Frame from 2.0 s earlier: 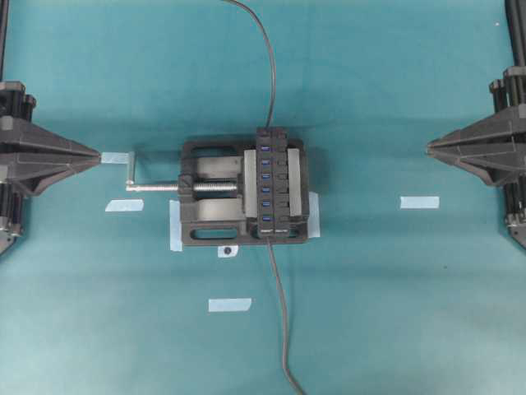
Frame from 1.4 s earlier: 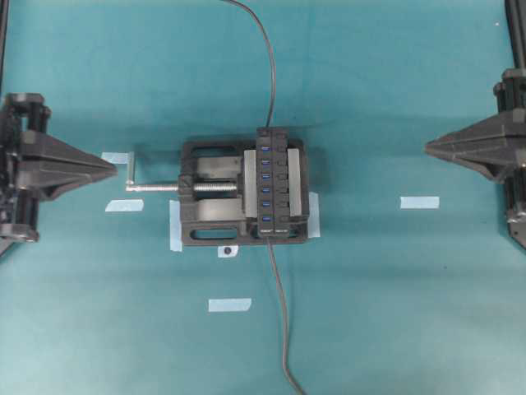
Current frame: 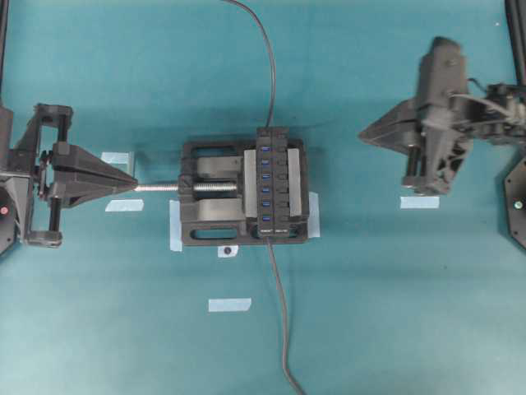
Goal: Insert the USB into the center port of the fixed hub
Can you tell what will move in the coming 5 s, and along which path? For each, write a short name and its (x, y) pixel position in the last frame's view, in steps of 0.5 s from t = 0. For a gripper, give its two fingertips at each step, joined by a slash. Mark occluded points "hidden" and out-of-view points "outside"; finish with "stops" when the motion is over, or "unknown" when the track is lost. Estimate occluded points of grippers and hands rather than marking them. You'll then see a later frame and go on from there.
robot's left gripper: (128, 173)/(127, 175) (128, 175)/(127, 177) (127, 177)/(127, 179) (131, 179)/(130, 181) (133, 183)/(132, 186) stops
robot's right gripper: (365, 135)/(365, 135) (335, 133)/(335, 133) (313, 132)/(313, 132) (302, 132)/(302, 132) (298, 129)/(299, 129) (288, 141)/(292, 118) (276, 150)/(284, 107) (260, 146)/(268, 104) (259, 146)/(267, 105) (260, 140)/(266, 113) (261, 132)/(263, 125)

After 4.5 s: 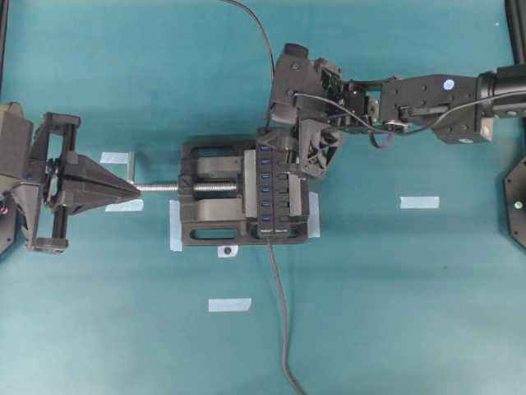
robot's right gripper: (260, 140)/(266, 113) (261, 132)/(263, 126) (261, 132)/(262, 126) (263, 132)/(265, 126) (262, 130)/(263, 124) (256, 131)/(257, 125) (256, 138)/(257, 132) (255, 148)/(256, 142) (256, 161)/(257, 155) (261, 167)/(262, 161) (261, 167)/(262, 162)

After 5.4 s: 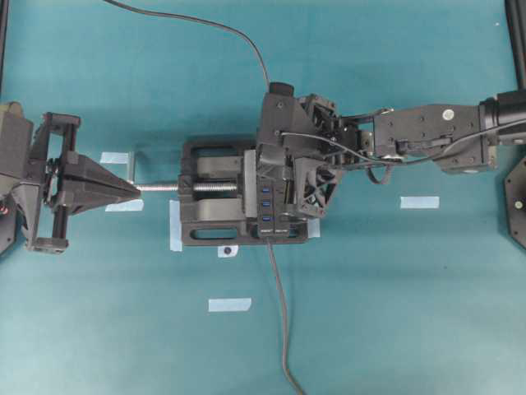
robot's right gripper: (260, 169)/(260, 164) (261, 170)/(262, 164) (265, 172)/(266, 166) (267, 172)/(268, 166) (267, 172)/(268, 166) (268, 173)/(269, 167) (262, 174)/(263, 168) (262, 175)/(263, 170) (265, 176)/(266, 170) (268, 176)/(268, 171) (269, 178)/(270, 172)

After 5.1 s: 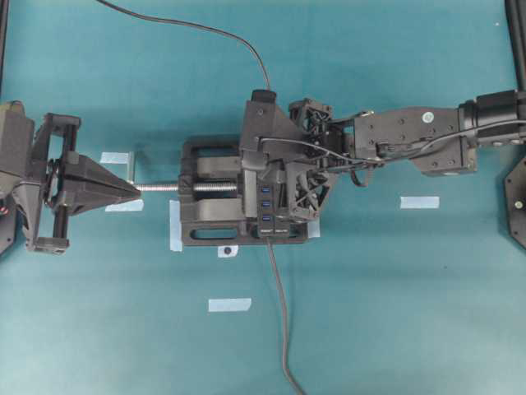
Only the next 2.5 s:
robot's right gripper: (269, 177)/(270, 172) (269, 178)/(270, 171) (271, 200)/(276, 159) (268, 198)/(273, 155) (267, 190)/(272, 146) (289, 177)/(296, 131)

